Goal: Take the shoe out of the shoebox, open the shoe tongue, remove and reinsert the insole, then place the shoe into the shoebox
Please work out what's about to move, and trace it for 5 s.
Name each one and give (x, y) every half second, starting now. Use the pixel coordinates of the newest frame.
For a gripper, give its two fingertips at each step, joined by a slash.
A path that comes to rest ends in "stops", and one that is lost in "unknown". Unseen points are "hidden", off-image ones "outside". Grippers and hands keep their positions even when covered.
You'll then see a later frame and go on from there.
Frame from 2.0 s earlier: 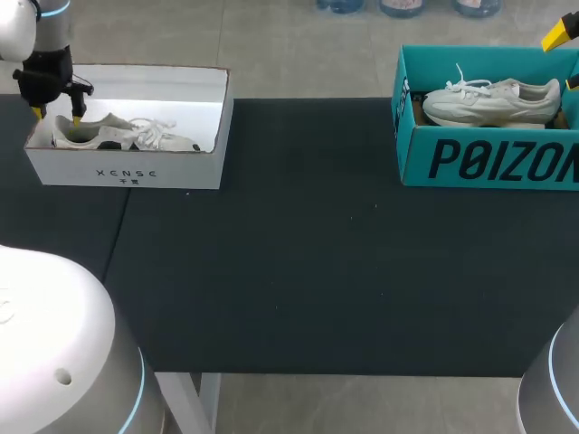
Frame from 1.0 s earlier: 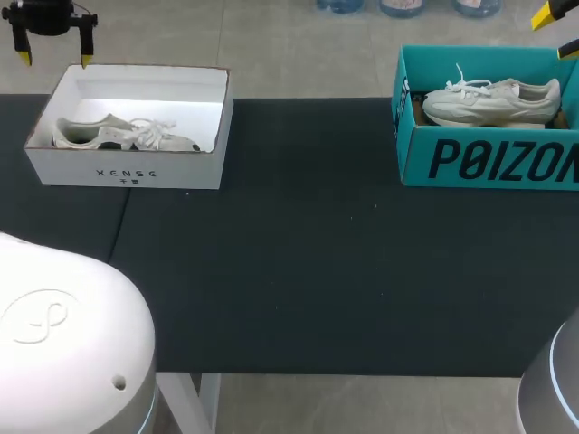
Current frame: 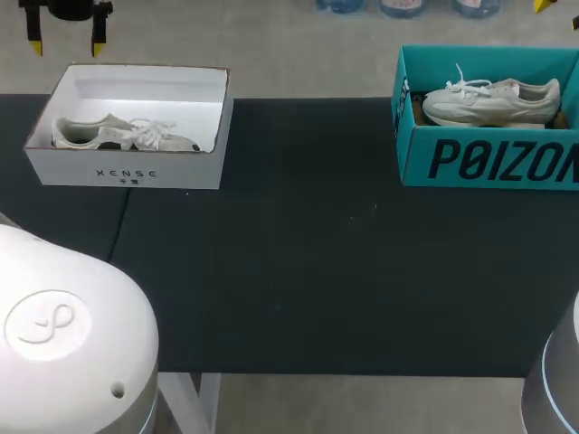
white sneaker: (492, 105) (492, 105) (492, 105) (492, 105) (492, 105) (492, 105) (492, 105) (492, 105) (494, 105) (501, 88) (505, 59)
right gripper: (537, 13)/(574, 30) (535, 34)/(577, 45) (532, 54)/(577, 60) (534, 71)/(577, 77) (533, 83)/(577, 89) (531, 92)/(577, 98) (528, 103)/(575, 109) (524, 109)/(569, 115) (548, 110)/(564, 114) (564, 94)/(571, 98) (571, 69)/(577, 72)

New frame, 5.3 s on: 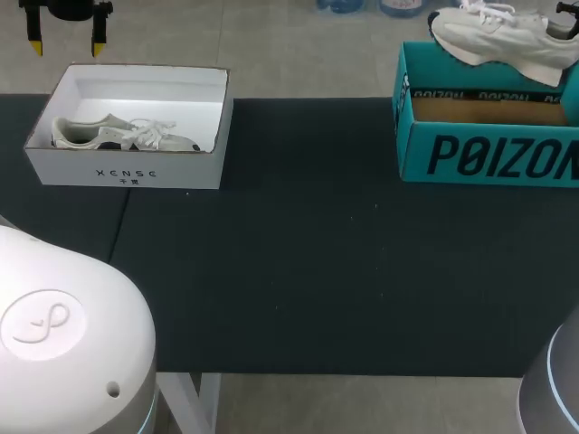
white sneaker: (507, 42) (501, 63) (462, 111) (406, 167) (355, 205) (321, 219) (299, 238) stops
right gripper: (574, 52)/(577, 56) (574, 67)/(577, 71) (543, 107)/(552, 112) (492, 160)/(502, 164) (442, 200)/(451, 204) (406, 217)/(415, 220) (378, 231)/(391, 233) (365, 224)/(395, 224) (351, 217)/(399, 215) (346, 187)/(397, 182) (351, 184)/(388, 171)

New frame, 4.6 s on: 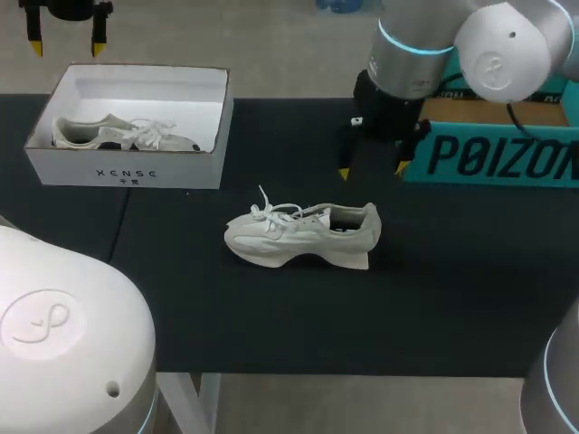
right gripper: (346, 180)/(396, 175) (353, 184)/(386, 170) (359, 181)/(375, 161) (369, 180)/(374, 152) (377, 193)/(378, 159) (385, 225)/(390, 188) (384, 245)/(389, 208) (367, 249)/(372, 211) (353, 255)/(357, 219) (347, 257)/(351, 225) (346, 256)/(350, 226)

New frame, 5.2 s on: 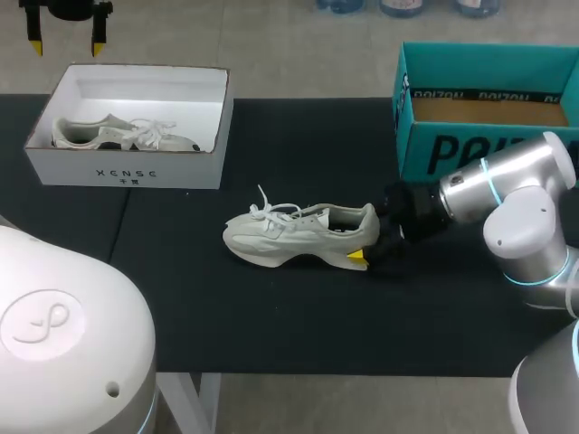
left gripper: (41, 56)/(95, 57) (95, 67)/(148, 68) (138, 96)/(189, 97) (163, 119)/(211, 112) (172, 120)/(208, 101) (187, 114)/(207, 92) (203, 109)/(205, 83) (230, 106)/(204, 83) (265, 121)/(221, 105) (296, 148)/(247, 137) (304, 152)/(255, 142)

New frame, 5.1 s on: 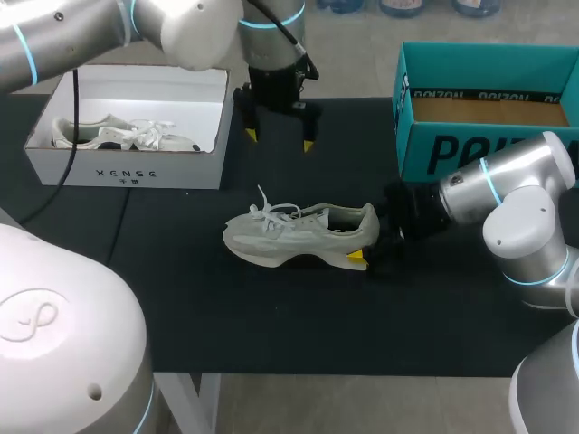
left gripper: (305, 152)/(256, 142) (343, 165)/(293, 153) (350, 194)/(299, 182) (341, 218)/(290, 207) (332, 223)/(292, 214) (319, 216)/(307, 214) (292, 218)/(285, 218) (261, 222)/(254, 222) (245, 233)/(239, 233) (229, 244)/(223, 244) (238, 240)/(215, 241)

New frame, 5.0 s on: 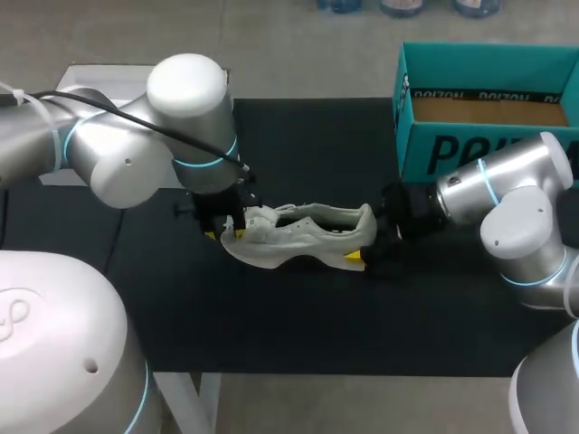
left gripper: (238, 240)/(215, 241) (252, 218)/(205, 207) (235, 219)/(199, 196) (230, 222)/(223, 192) (257, 190)/(262, 180) (293, 187)/(297, 179) (311, 191)/(315, 183) (321, 199)/(326, 191) (336, 216)/(341, 208) (332, 228)/(337, 220) (314, 244)/(318, 236)

